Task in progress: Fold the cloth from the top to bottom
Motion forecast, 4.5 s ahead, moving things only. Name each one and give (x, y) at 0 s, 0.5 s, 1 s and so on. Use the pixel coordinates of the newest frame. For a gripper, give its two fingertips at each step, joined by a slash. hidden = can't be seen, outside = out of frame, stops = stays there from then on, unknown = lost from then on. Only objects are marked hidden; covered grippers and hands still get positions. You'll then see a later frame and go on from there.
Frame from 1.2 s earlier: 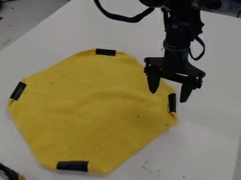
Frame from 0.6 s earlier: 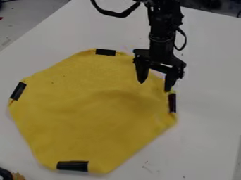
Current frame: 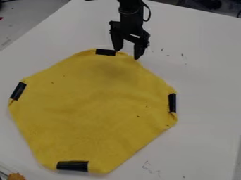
yellow cloth with black tape: (90, 109) (90, 109) (90, 108) (90, 108) (89, 107) (90, 104) (91, 109) (91, 115) (92, 117) (93, 118)
black robot gripper: (117, 51)/(136, 59) (107, 40)/(125, 48) (104, 43)/(120, 50) (102, 47)/(115, 52) (103, 49)/(111, 51) (107, 46)/(109, 47) (113, 62)/(116, 63) (117, 93)/(119, 93) (119, 106)/(133, 110) (121, 112)/(146, 120)

